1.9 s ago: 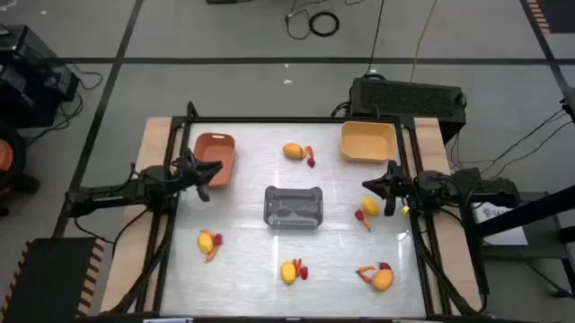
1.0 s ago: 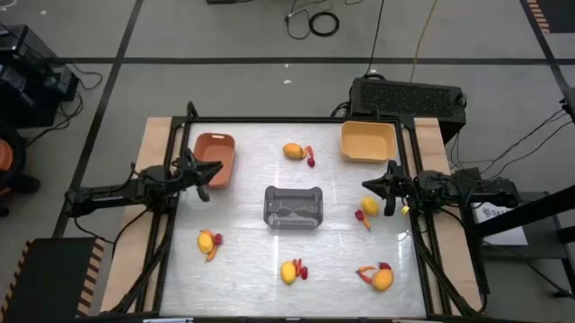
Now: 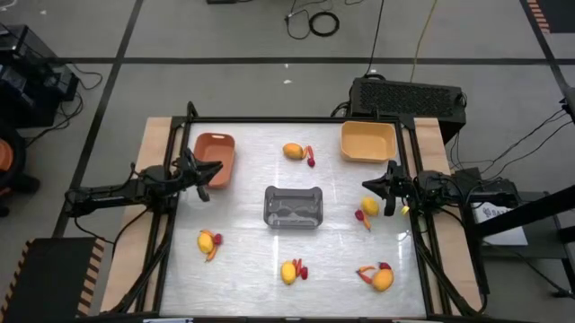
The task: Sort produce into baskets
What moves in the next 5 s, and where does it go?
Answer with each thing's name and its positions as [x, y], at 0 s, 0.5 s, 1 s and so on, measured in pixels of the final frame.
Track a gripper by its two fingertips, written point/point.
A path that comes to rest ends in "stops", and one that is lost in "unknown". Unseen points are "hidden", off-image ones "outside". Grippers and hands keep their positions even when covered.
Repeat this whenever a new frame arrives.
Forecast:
robot's left gripper: [222, 164]/[223, 167] [222, 164]/[223, 167] [222, 164]/[223, 167] [222, 164]/[223, 167] [220, 161]/[220, 163] [217, 152]/[217, 154] [243, 147]/[244, 151] [260, 147]/[262, 159] [264, 150]/[268, 164] [261, 141]/[269, 151] [259, 136]/[268, 143]
robot's right gripper: [362, 184]/[362, 184] [362, 184]/[362, 184] [362, 182]/[362, 182] [362, 182]/[362, 182] [364, 178]/[364, 178] [358, 178]/[358, 178] [356, 182]/[356, 182] [359, 184]/[360, 184] [360, 191]/[369, 183] [362, 197]/[375, 183] [364, 195]/[378, 183]

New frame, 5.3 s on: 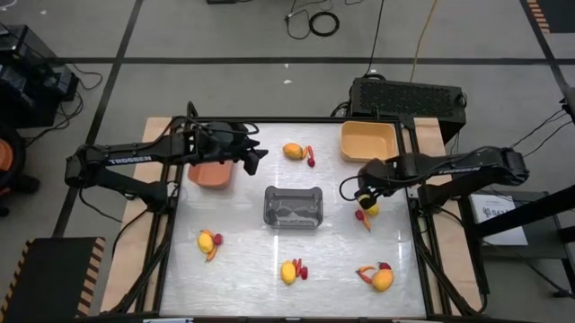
yellow lemon: [370, 206] [370, 206] [371, 207] [373, 207] [374, 202] [373, 177] [372, 151] [373, 141] stops
robot's left gripper: [260, 143]/[268, 152] [260, 146]/[267, 155] [260, 146]/[267, 155] [260, 146]/[267, 155] [260, 146]/[267, 155] [260, 146]/[267, 155] [258, 149]/[266, 159] [260, 154]/[267, 164] [261, 158]/[267, 168] [257, 162]/[264, 173] [256, 163]/[263, 174]
robot's right gripper: [366, 197]/[382, 187] [365, 203]/[381, 195] [363, 206]/[379, 199] [365, 206]/[379, 200] [368, 206]/[376, 203] [348, 169]/[357, 165] [354, 138]/[364, 134] [351, 144]/[363, 138] [330, 126]/[343, 119] [297, 149]/[306, 139] [287, 153]/[294, 138]

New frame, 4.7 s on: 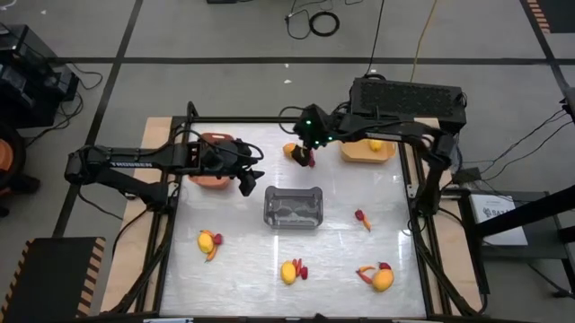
small orange mango: [293, 151] [293, 151] [293, 151] [310, 142] [335, 137] [356, 139] [355, 144] stops
robot's left gripper: [257, 162]/[264, 173] [256, 163]/[263, 174] [256, 162]/[263, 173] [256, 162]/[262, 173] [259, 164]/[262, 178] [262, 163]/[267, 175] [260, 166]/[267, 175] [243, 201]/[249, 211] [210, 228]/[213, 242] [209, 244]/[200, 257] [209, 241]/[197, 251]
robot's right gripper: [290, 152]/[298, 139] [289, 155]/[296, 140] [291, 157]/[297, 144] [300, 154]/[306, 144] [338, 140]/[349, 132] [353, 145]/[365, 139] [359, 144]/[373, 136] [342, 148]/[355, 139] [304, 184]/[308, 171] [292, 231]/[292, 215] [292, 236]/[292, 220]

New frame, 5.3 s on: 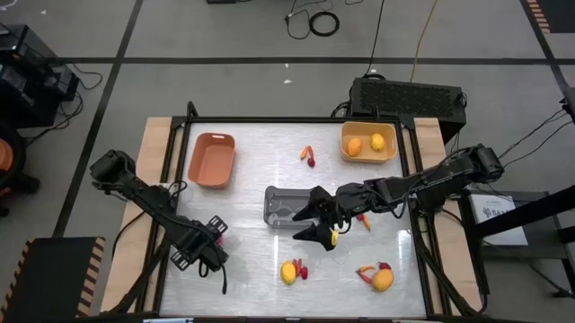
yellow lemon: hidden hidden hidden hidden [252, 205] [262, 216] [265, 221] [266, 218] [266, 217] [275, 208] [317, 173]
robot's left gripper: [211, 239]/[197, 252] [213, 237]/[198, 251] [211, 239]/[199, 249] [218, 231]/[209, 244] [252, 199]/[252, 213] [263, 211]/[263, 221] [267, 214]/[266, 223] [268, 212]/[267, 221] [268, 211]/[267, 220] [260, 195]/[262, 207] [235, 168]/[243, 180]
robot's right gripper: [293, 237]/[292, 220] [293, 237]/[292, 220] [293, 237]/[292, 220] [293, 237]/[293, 220] [288, 230]/[283, 205] [282, 221]/[276, 195] [278, 227]/[269, 202] [269, 232]/[260, 208] [268, 225]/[262, 207] [277, 214]/[273, 198] [327, 164]/[330, 152]

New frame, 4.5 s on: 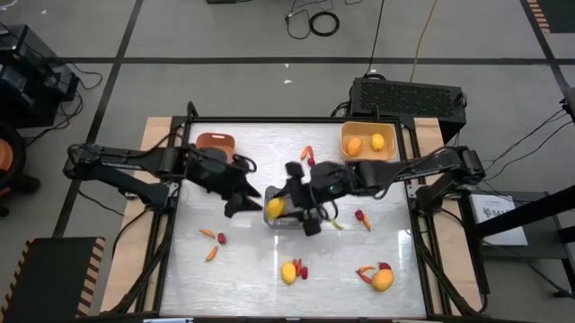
yellow lemon: [275, 208] [317, 173] [358, 138] [369, 137] [369, 145] stops
robot's left gripper: [260, 195]/[262, 207] [235, 168]/[243, 180] [234, 162]/[245, 173] [232, 154]/[244, 161] [232, 154]/[245, 162] [235, 158]/[245, 171] [244, 163]/[249, 183] [251, 180]/[251, 200] [254, 180]/[253, 201] [255, 178]/[255, 198] [255, 163]/[257, 182]
robot's right gripper: [277, 214]/[273, 198] [327, 164]/[330, 152] [358, 135]/[366, 128] [364, 141]/[373, 135] [363, 144]/[376, 138] [352, 140]/[366, 138] [324, 195]/[337, 192] [332, 257]/[347, 259] [366, 271]/[383, 272] [376, 271]/[393, 269] [382, 286]/[380, 268]

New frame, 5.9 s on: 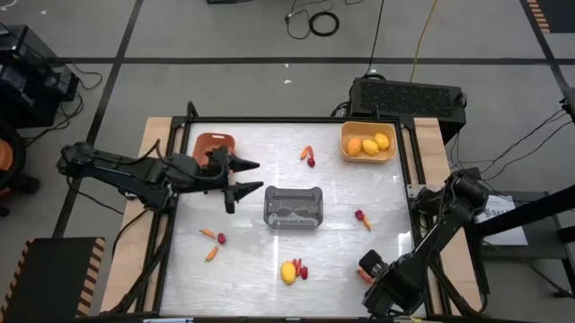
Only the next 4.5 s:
robot's left gripper: [260, 165]/[264, 183] [265, 170]/[268, 188] [265, 171]/[268, 189] [266, 173]/[268, 191] [266, 173]/[268, 191] [265, 175]/[268, 192] [264, 183]/[266, 199] [261, 188]/[264, 204] [259, 192]/[262, 209] [254, 198]/[256, 216]
robot's right gripper: [394, 291]/[380, 277] [391, 289]/[377, 272] [388, 287]/[376, 271] [390, 282]/[380, 269] [362, 238]/[359, 223] [347, 161]/[352, 149] [349, 139]/[358, 130] [349, 139]/[359, 128] [346, 144]/[358, 133] [318, 193]/[327, 178]

